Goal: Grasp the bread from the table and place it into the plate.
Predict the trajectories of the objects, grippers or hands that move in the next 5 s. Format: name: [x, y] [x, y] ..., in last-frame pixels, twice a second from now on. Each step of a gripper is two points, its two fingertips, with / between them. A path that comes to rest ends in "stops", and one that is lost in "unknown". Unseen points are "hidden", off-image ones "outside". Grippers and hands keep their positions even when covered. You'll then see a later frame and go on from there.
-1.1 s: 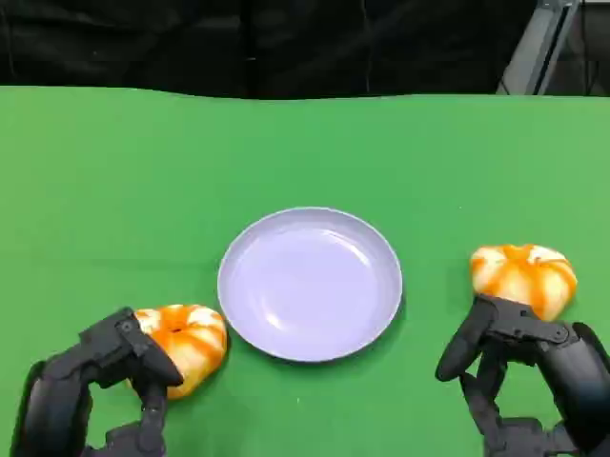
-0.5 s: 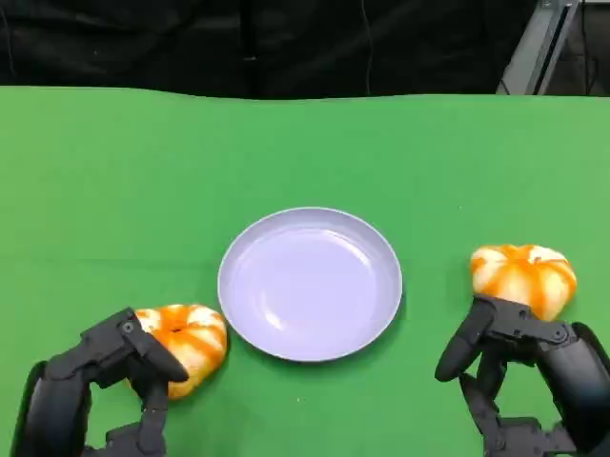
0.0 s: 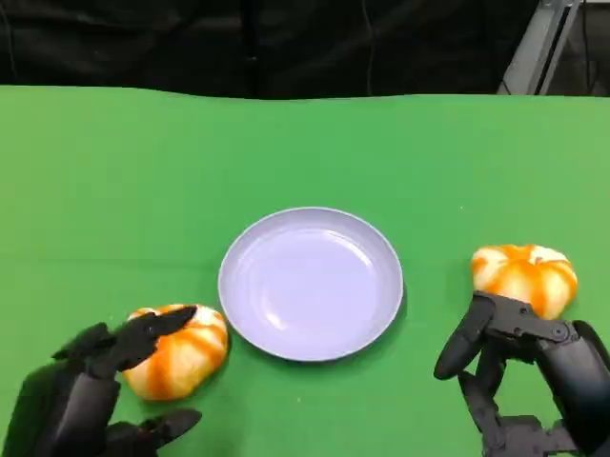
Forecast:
orange striped bread roll: [176, 350] [176, 350] [172, 347] [154, 324] [186, 295] [264, 249] [305, 252] [292, 305] stops
left gripper: [199, 415]/[195, 308] [196, 411]/[193, 296] [189, 392]/[191, 315] [176, 362]/[177, 305] [204, 334]/[204, 282] [274, 287]/[281, 233] [297, 294]/[328, 229] [291, 308]/[317, 225] [277, 297]/[299, 210] [227, 303]/[257, 253] [160, 347]/[205, 345]
right gripper: [461, 373]/[438, 375] [459, 382]/[437, 384] [459, 383]/[437, 385] [460, 374]/[437, 377] [457, 374]/[434, 377] [451, 378]/[428, 381] [451, 379]/[428, 382] [450, 381]/[427, 384] [450, 381]/[427, 384] [449, 379]/[425, 383] [456, 379]/[432, 383]

